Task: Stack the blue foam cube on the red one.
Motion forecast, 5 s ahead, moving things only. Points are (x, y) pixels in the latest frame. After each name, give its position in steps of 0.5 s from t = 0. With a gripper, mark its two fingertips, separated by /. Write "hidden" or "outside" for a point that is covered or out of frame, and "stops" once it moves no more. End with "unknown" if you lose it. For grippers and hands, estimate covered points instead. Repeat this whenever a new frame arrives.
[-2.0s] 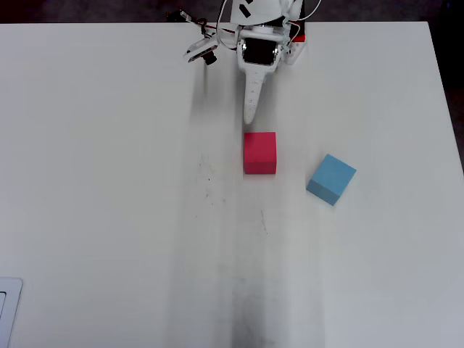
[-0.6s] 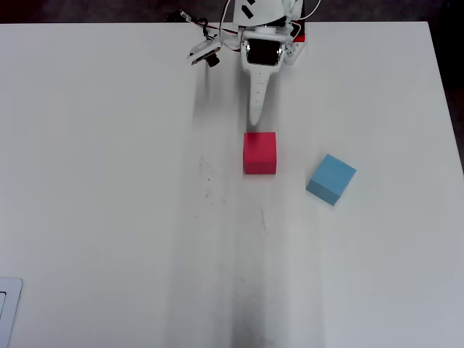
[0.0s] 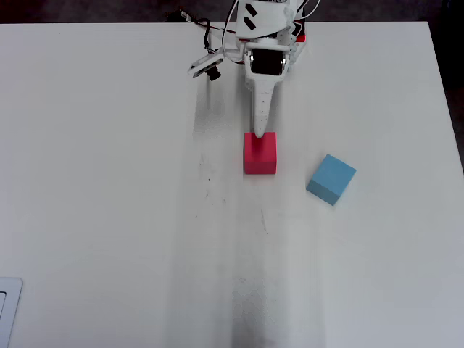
blue foam cube: (331, 179) (331, 179) (331, 179) (331, 179) (331, 179) (331, 179) (331, 181) (329, 182) (329, 181) (331, 180) (354, 133)
gripper: (260, 129)/(257, 131) (268, 123)/(266, 128) (289, 118)/(283, 122) (330, 118)/(312, 134) (353, 146)/(331, 170) (349, 164)/(324, 187) (353, 169)/(333, 188) (345, 172)/(330, 185) (341, 172)/(331, 180) (343, 170)/(335, 178) (359, 129)/(355, 135)

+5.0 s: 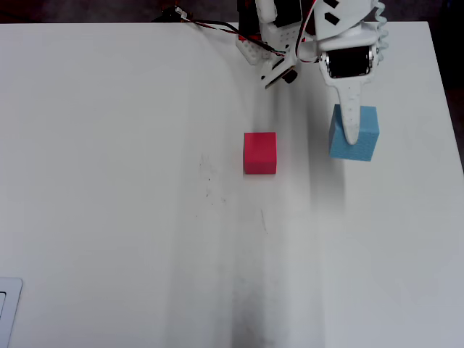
blue foam cube: (354, 133) (319, 104) (283, 112) (268, 123) (266, 133) (263, 139) (262, 139) (258, 138) stops
gripper: (359, 129)/(355, 135) (317, 87)/(317, 91) (275, 94)/(273, 99) (269, 113)/(266, 120) (268, 122)/(265, 130) (263, 128)/(260, 135) (261, 126)/(258, 134) (260, 121)/(252, 140) (267, 110)/(260, 126) (269, 80)/(263, 88) (254, 94)/(246, 97)

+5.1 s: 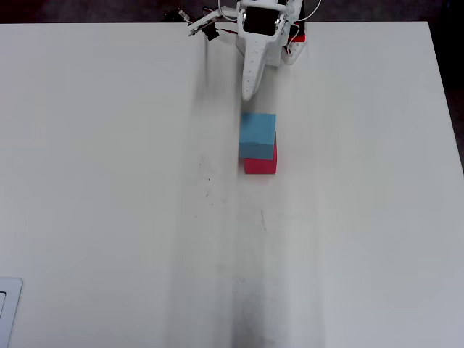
gripper: (254, 96)/(246, 100) (254, 105)/(248, 109) (253, 109)/(247, 113) (259, 110)/(253, 115) stops

